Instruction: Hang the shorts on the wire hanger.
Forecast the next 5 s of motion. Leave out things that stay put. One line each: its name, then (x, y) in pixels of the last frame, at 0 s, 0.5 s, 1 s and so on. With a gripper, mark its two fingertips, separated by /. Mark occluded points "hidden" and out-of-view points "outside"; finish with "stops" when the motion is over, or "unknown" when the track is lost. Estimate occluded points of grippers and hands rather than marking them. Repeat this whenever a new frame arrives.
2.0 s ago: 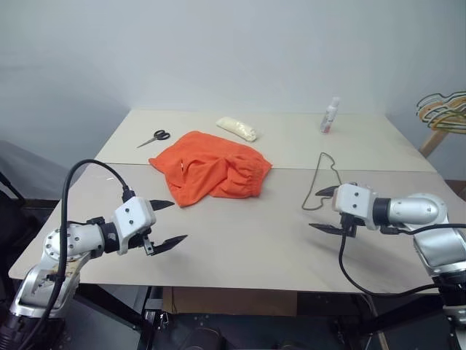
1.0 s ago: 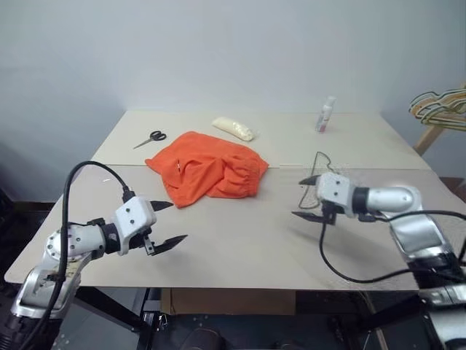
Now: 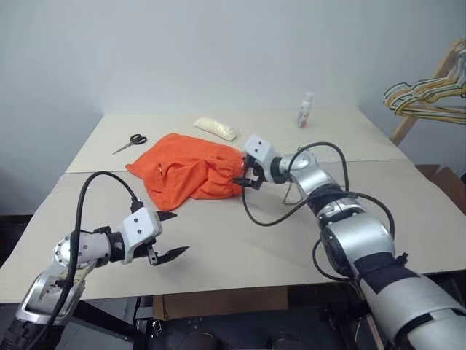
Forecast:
orange shorts: (189, 170) (186, 171) (186, 171) (186, 171) (186, 171) (188, 172) (196, 176) (204, 185) (206, 186) (207, 189) (207, 201)
left gripper: (178, 215)/(190, 246) (176, 218)/(189, 249) (178, 217)/(190, 248) (179, 216)/(191, 248) (180, 219)/(191, 250) (175, 219)/(187, 250) (159, 215)/(172, 243) (168, 214)/(176, 242) (165, 211)/(172, 230) (150, 221)/(154, 230) (141, 253)/(143, 256)
right gripper: (241, 158)/(232, 180) (234, 165)/(226, 178) (233, 168)/(230, 173) (233, 165)/(224, 181) (233, 170)/(226, 182) (235, 181)/(232, 184) (248, 192)/(246, 195) (254, 205)/(254, 211) (258, 207)/(257, 214) (266, 207)/(267, 213) (270, 217)/(273, 222)

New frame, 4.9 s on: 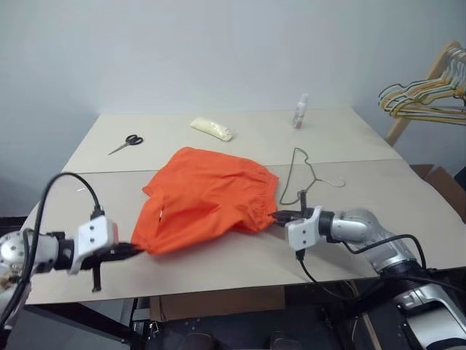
orange shorts: (206, 198) (210, 212) (207, 229) (206, 235) (211, 235) (201, 237) (199, 238) (206, 237) stops
green wire hanger: (301, 176) (303, 176) (299, 176) (299, 176) (305, 177) (295, 175) (294, 175) (307, 180) (311, 191) stops
left gripper: (142, 248)/(143, 251) (138, 271)/(140, 274) (137, 312)/(138, 315) (135, 303)/(138, 338) (154, 234)/(160, 272) (173, 229)/(179, 267) (183, 230)/(187, 267) (186, 232)/(190, 270) (195, 220)/(201, 258) (201, 217)/(208, 255) (207, 217)/(213, 256)
right gripper: (269, 214)/(272, 219) (276, 228)/(278, 233) (280, 238)/(283, 243) (286, 235)/(297, 265) (301, 175)/(291, 182) (300, 179)/(293, 189) (290, 183)/(285, 194) (303, 194)/(298, 204) (318, 185)/(303, 196) (315, 188)/(303, 199) (309, 195)/(302, 206)

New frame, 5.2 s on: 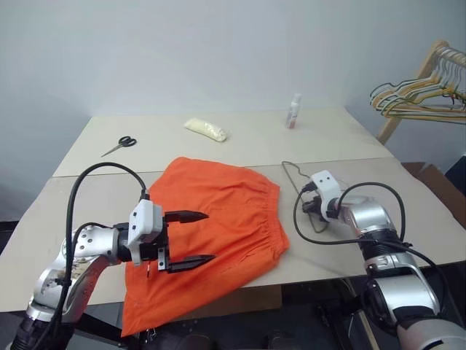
green wire hanger: (314, 194) (308, 177) (271, 125) (244, 131) (238, 134) (224, 124) (225, 120) (231, 122) (240, 112) (254, 96) (328, 184)
left gripper: (209, 217)/(216, 256) (217, 186)/(232, 213) (241, 144)/(258, 144) (240, 134)/(244, 134) (229, 136)/(231, 136) (209, 127)/(211, 129) (200, 127)/(202, 129) (206, 129)/(208, 132) (214, 144)/(218, 154) (226, 169)/(233, 191) (217, 194)/(221, 225)
right gripper: (307, 198)/(302, 209) (301, 197)/(299, 200) (277, 167)/(275, 169) (257, 174)/(256, 177) (263, 175)/(255, 187) (276, 183)/(263, 207) (270, 194)/(270, 211) (255, 197)/(256, 213) (256, 194)/(256, 205) (261, 185)/(260, 190) (336, 241)/(336, 244)

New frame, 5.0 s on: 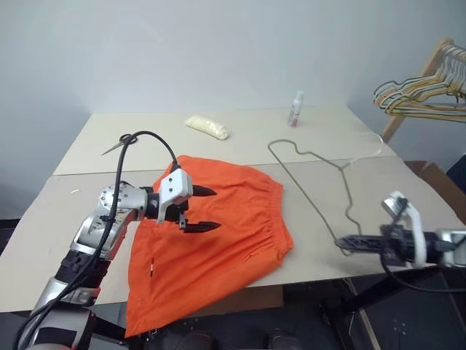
orange shorts: (207, 236) (202, 238) (205, 238) (207, 237) (208, 236) (209, 236) (209, 236) (209, 235) (213, 232) (220, 226) (217, 225)
green wire hanger: (328, 184) (344, 236) (346, 232) (347, 230) (347, 229) (334, 223) (322, 217) (311, 208) (305, 196) (302, 182) (285, 170)
left gripper: (217, 194)/(221, 225) (219, 201)/(222, 233) (218, 202)/(220, 234) (217, 204)/(219, 236) (216, 205)/(219, 236) (216, 207)/(219, 239) (216, 209)/(219, 241) (217, 210)/(219, 242) (217, 211)/(220, 243) (218, 212)/(221, 244) (219, 160)/(221, 195)
right gripper: (336, 241)/(336, 244) (373, 292)/(373, 295) (370, 287)/(370, 289) (368, 283)/(368, 286) (366, 281)/(366, 284) (354, 273)/(354, 276) (341, 264)/(341, 267) (328, 253)/(328, 256) (321, 240)/(321, 243) (316, 225)/(316, 227) (312, 208)/(312, 210)

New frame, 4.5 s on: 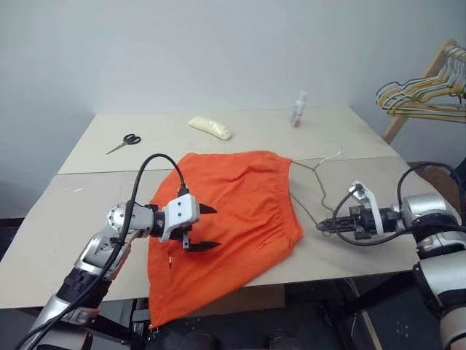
orange shorts: (220, 226) (217, 225) (214, 225) (210, 228) (208, 230) (200, 231) (193, 233) (192, 233) (198, 232) (205, 231) (213, 232)
green wire hanger: (302, 182) (285, 170) (269, 162) (259, 167) (250, 172) (240, 169) (231, 167) (230, 164) (224, 167) (219, 171) (217, 175)
left gripper: (218, 212)/(221, 244) (219, 160)/(221, 195) (220, 123)/(221, 157) (220, 146)/(220, 163) (219, 166)/(219, 169) (210, 161)/(210, 165) (202, 158)/(203, 162) (200, 158)/(201, 162) (193, 160)/(194, 164) (187, 163)/(188, 166) (186, 166)/(186, 170)
right gripper: (316, 225)/(316, 227) (312, 208)/(312, 210) (307, 195)/(307, 197) (301, 196)/(300, 199) (296, 198)/(295, 200) (316, 186)/(306, 198) (320, 184)/(303, 202) (271, 214)/(254, 222) (274, 210)/(266, 214) (279, 207)/(278, 209) (289, 209)/(288, 211)

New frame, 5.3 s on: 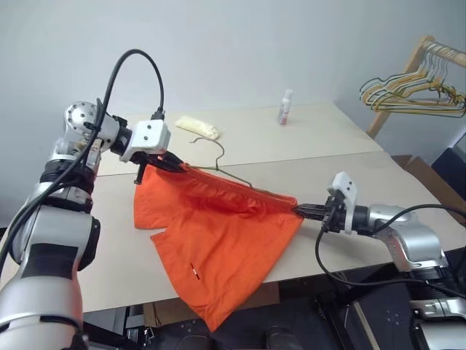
orange shorts: (217, 231) (232, 215) (236, 212) (237, 217) (238, 218) (238, 219) (256, 220) (320, 210) (390, 202) (422, 199) (428, 203)
green wire hanger: (217, 178) (229, 166) (235, 159) (236, 164) (239, 168) (241, 170) (268, 165) (359, 148) hidden hidden hidden
left gripper: (186, 168)/(186, 171) (197, 151)/(197, 155) (204, 146)/(204, 150) (207, 153)/(207, 156) (209, 158)/(209, 161) (210, 157)/(209, 168) (187, 125)/(194, 155) (203, 129)/(212, 163) (228, 123)/(243, 158) (245, 122)/(262, 157) (250, 129)/(267, 163)
right gripper: (293, 208)/(292, 210) (297, 170)/(296, 173) (287, 160)/(285, 171) (281, 164)/(276, 186) (278, 174)/(274, 184) (277, 179)/(274, 184) (304, 180)/(301, 184) (375, 174)/(374, 178) (437, 160)/(436, 164) outside outside

